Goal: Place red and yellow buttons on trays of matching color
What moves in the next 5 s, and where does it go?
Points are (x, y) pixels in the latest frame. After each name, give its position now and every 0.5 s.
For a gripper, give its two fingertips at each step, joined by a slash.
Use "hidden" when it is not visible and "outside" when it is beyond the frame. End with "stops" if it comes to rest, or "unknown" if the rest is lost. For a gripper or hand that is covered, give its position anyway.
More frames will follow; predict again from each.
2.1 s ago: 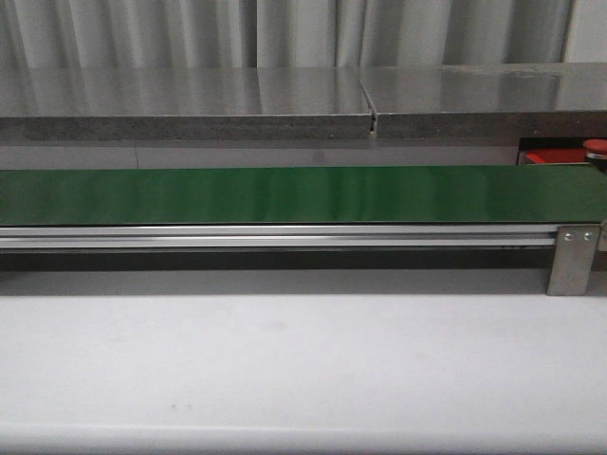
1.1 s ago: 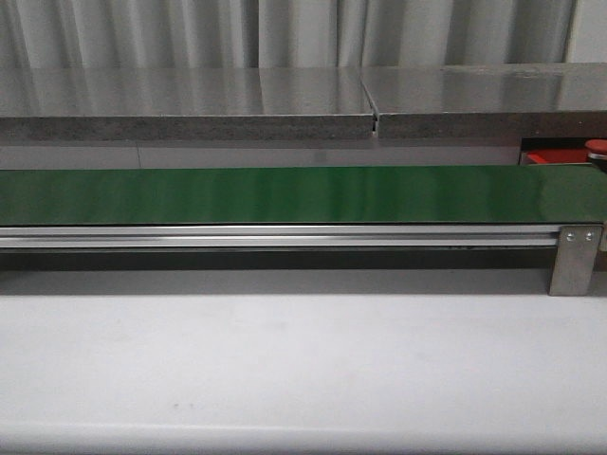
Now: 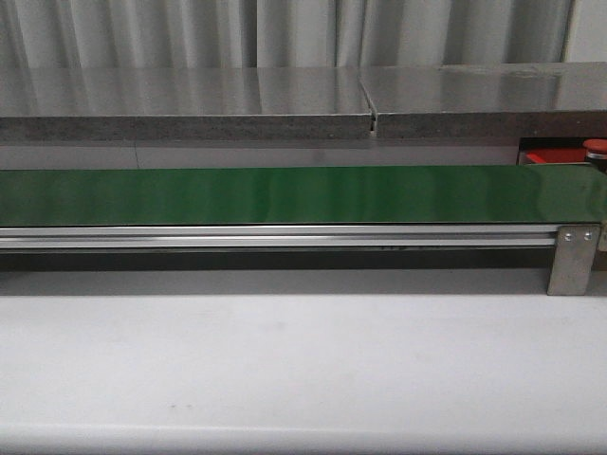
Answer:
red push button: hidden hidden hidden hidden hidden (1, 178) (15, 170) (40, 169) (64, 169) (88, 169) (115, 169)

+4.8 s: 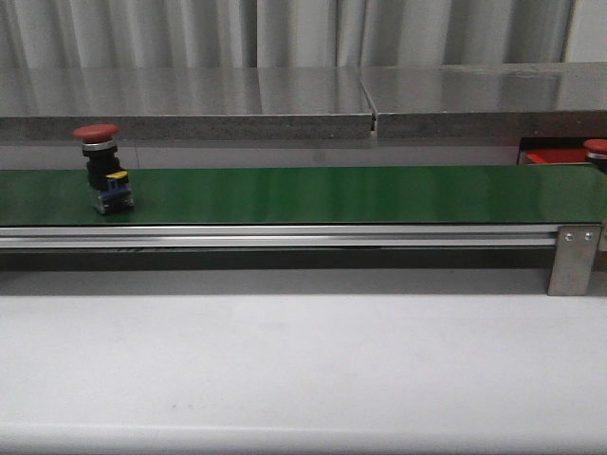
red push button: (104, 169) (132, 168) (159, 168) (186, 168) (213, 168) (241, 168) (268, 168) (294, 167) (322, 167) (349, 167) (382, 127)
yellow push button: hidden hidden hidden hidden (0, 180) (5, 172) (22, 169) (45, 168) (70, 168) (97, 168) (122, 167)
robot's right gripper: outside outside outside outside outside outside outside (473, 34)/(535, 29) (366, 72)/(420, 72) (329, 131)/(375, 127) (335, 135)/(366, 132)

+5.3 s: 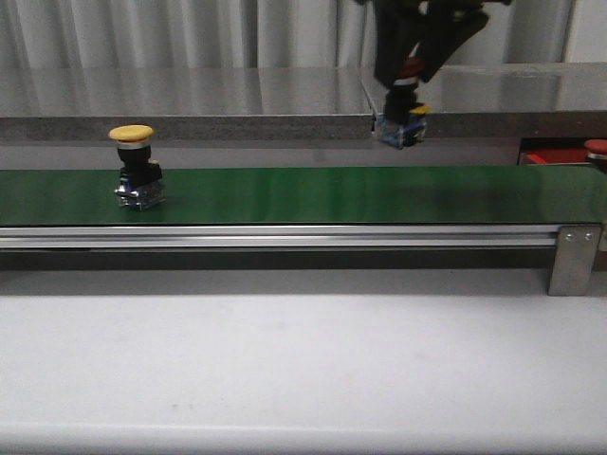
red push button: (402, 103) (598, 61) hidden hidden hidden hidden hidden hidden hidden hidden hidden
yellow push button: (138, 167) (163, 167) (189, 167) (216, 167) (244, 167) (271, 166) (297, 166) (323, 166) (348, 166) (374, 165) (400, 165)
robot's right gripper: (386, 73)/(417, 73) (589, 25)/outside outside outside outside outside (603, 150)/outside outside (583, 22)/outside (497, 30)/(555, 38) (445, 24)/(512, 48)

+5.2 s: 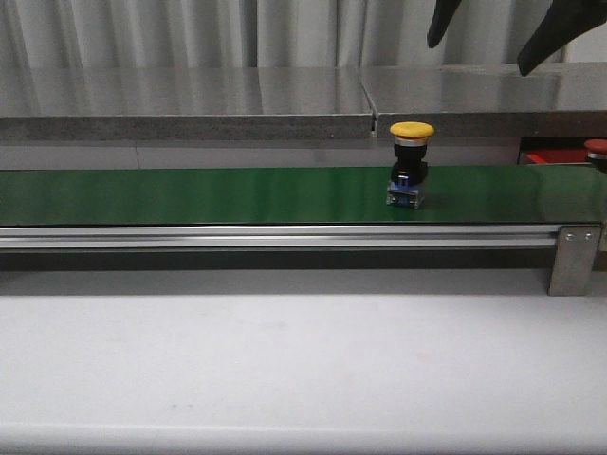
yellow push button: (410, 165) (434, 165) (458, 164) (516, 132) hidden hidden hidden hidden hidden hidden hidden
robot's right gripper: (443, 40)/(510, 64) (424, 104)/(488, 125) (433, 141)/(469, 151) (484, 118)/(524, 121) (597, 100)/outside outside outside outside outside outside outside

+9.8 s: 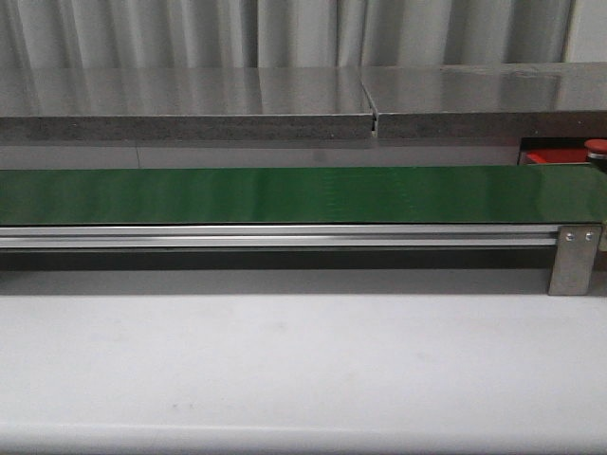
yellow push button: hidden hidden hidden hidden hidden hidden hidden hidden (6, 166) (18, 165) (29, 164)

